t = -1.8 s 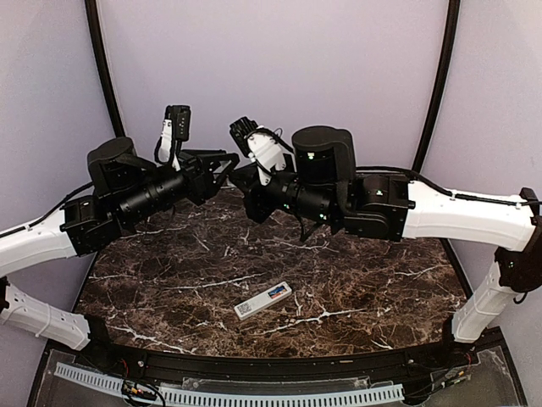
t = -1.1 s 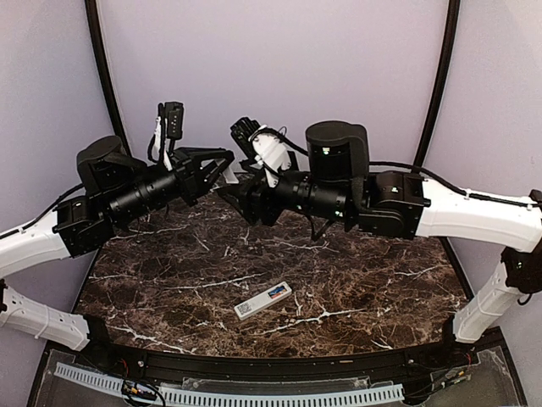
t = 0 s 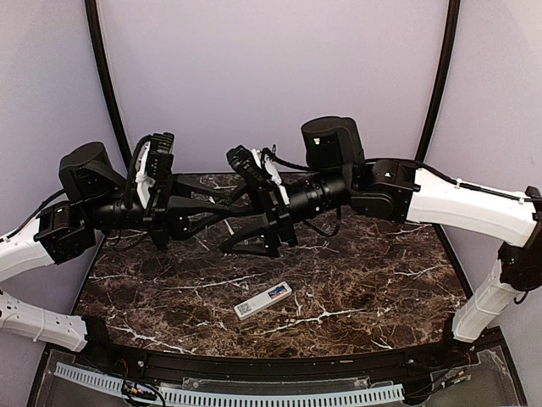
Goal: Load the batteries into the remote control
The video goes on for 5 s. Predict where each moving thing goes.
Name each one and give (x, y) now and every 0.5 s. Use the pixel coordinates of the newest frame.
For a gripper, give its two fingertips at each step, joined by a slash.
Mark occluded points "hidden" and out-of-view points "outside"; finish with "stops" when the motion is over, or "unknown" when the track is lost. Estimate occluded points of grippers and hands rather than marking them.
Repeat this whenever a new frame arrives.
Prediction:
white battery cover: (229, 225) hidden hidden (234, 188) hidden hidden (209, 131) (212, 124) (217, 114) (215, 114) (224, 123)
robot's left gripper: (230, 200)/(229, 211) (231, 202)/(229, 213) (229, 181)/(230, 208) (207, 163)/(214, 191) (218, 171)/(229, 177) (227, 171)/(228, 172) (211, 149)/(211, 150) (202, 112)/(203, 112) stops
robot's right gripper: (221, 248)/(215, 216) (215, 239)/(212, 228) (214, 230)/(213, 219) (227, 208)/(231, 197) (230, 187)/(236, 176) (228, 187)/(235, 176) (231, 190)/(261, 153) (236, 136)/(239, 128) (226, 124)/(225, 121) (225, 122)/(224, 120) (222, 117)/(222, 117)

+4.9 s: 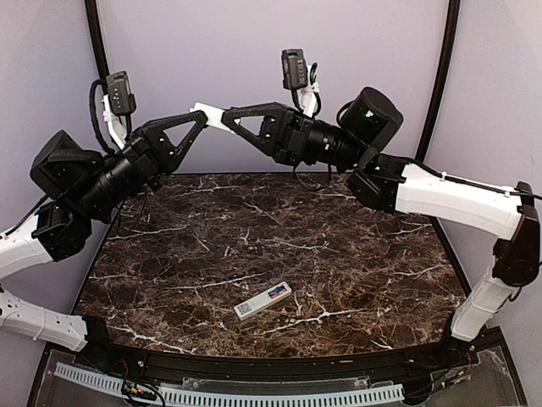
white remote control: (263, 300) (263, 300) (263, 300) (263, 300) (263, 300) (265, 301) (281, 309) (286, 311) stops
white battery cover: (216, 118) (259, 144) (285, 207) (300, 255) (310, 261) (314, 273) (312, 287) (309, 299) (306, 303) (303, 306) (302, 306)
robot's left gripper: (204, 114)/(204, 115) (197, 138)/(211, 150) (216, 249)/(231, 275) (243, 281)/(256, 315) (250, 292)/(261, 318) (259, 300)/(263, 312) (276, 305)/(278, 317) (276, 304)/(278, 328) (268, 309)/(271, 326) stops
robot's right gripper: (222, 117)/(222, 117) (239, 131)/(239, 131) (295, 226)/(295, 226) (305, 252)/(305, 252) (312, 257)/(312, 257) (314, 268)/(314, 268) (316, 285)/(317, 285) (312, 294)/(312, 294) (309, 297)/(309, 298) (307, 303)/(307, 303) (307, 303)/(307, 303)

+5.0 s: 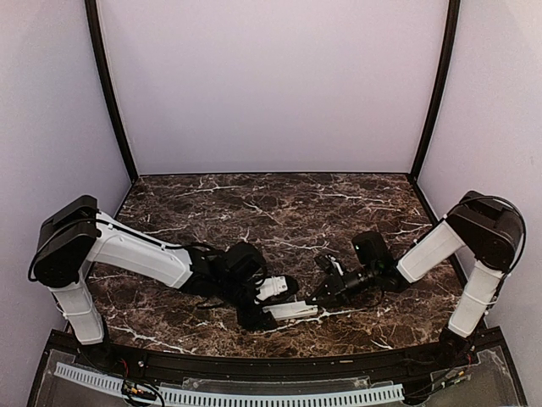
robot's left gripper: (273, 308)/(276, 328) (299, 303)/(302, 317) (304, 303)/(306, 313) (305, 305)/(306, 313) (305, 306)/(305, 313) (304, 306)/(305, 314) (304, 306)/(304, 314) (304, 306)/(304, 314) (303, 305)/(304, 316) (302, 304)/(304, 319) (302, 299)/(302, 320)

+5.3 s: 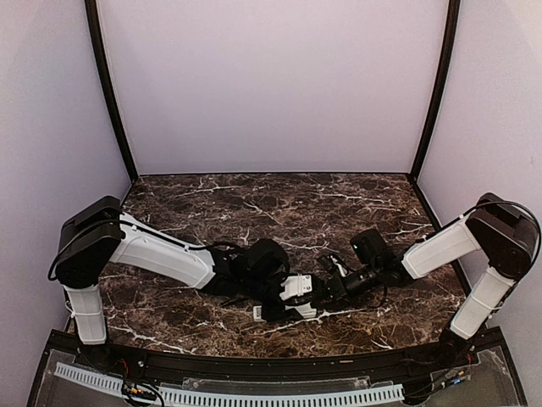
robot's left gripper: (301, 299)/(301, 320) (300, 306)/(301, 319) (300, 306)/(301, 319) (300, 306)/(301, 319) (300, 306)/(301, 319) (298, 306)/(299, 324) (297, 305)/(298, 325) (292, 303)/(294, 326) (277, 288)/(281, 313) (271, 283)/(276, 308) (271, 283)/(276, 308)
robot's right gripper: (312, 305)/(313, 306) (312, 305)/(313, 306) (309, 305)/(312, 306) (313, 302)/(319, 303) (314, 301)/(321, 303) (312, 307)/(319, 308) (311, 307)/(319, 308) (312, 298)/(318, 299) (308, 299)/(308, 299) (303, 296)/(303, 296) (301, 308)/(301, 308)

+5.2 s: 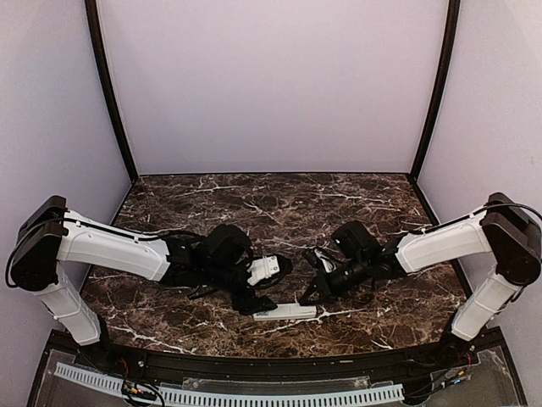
white remote control: (285, 311) (285, 311) (285, 311) (285, 311) (285, 311) (285, 311) (285, 311) (285, 311) (285, 311) (289, 310) (296, 307)
white battery cover: (302, 308) (302, 308) (302, 308) (302, 308) (302, 308) (302, 308) (302, 308) (302, 308) (302, 307) (306, 305) (313, 302)
robot's left gripper: (270, 283)/(275, 308) (261, 292)/(263, 318) (279, 288)/(282, 304) (298, 306)/(298, 310) (298, 309)/(298, 309) (297, 305)/(297, 308) (271, 281)/(275, 304) (246, 300)/(244, 330) (255, 305)/(254, 326) (256, 311)/(256, 325) (271, 301)/(272, 319)
robot's right gripper: (301, 302)/(301, 302) (308, 286)/(308, 286) (302, 308)/(302, 308) (300, 306)/(300, 306) (305, 303)/(305, 303) (327, 298)/(327, 298) (330, 298)/(330, 298) (327, 302)/(327, 302) (329, 303)/(329, 303) (331, 302)/(331, 302) (337, 301)/(337, 301)

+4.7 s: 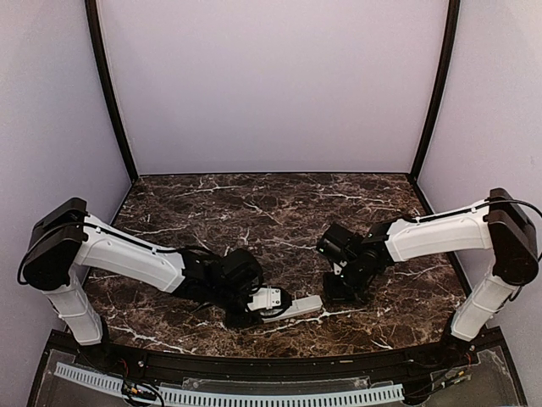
robot's left gripper: (261, 309)/(261, 322) (271, 296)/(273, 320) (262, 305)/(265, 323) (261, 309)/(263, 322) (261, 313)/(262, 323) (258, 312)/(260, 325) (254, 309)/(256, 323) (252, 305)/(255, 321) (251, 305)/(254, 321) (251, 308)/(252, 318) (259, 312)/(259, 312)
robot's right gripper: (332, 302)/(332, 302) (341, 298)/(341, 298) (337, 293)/(337, 293) (330, 294)/(330, 294) (325, 296)/(325, 296) (328, 297)/(328, 297) (327, 277)/(327, 277) (318, 288)/(318, 288) (318, 295)/(318, 295) (327, 281)/(327, 281) (334, 297)/(334, 297)

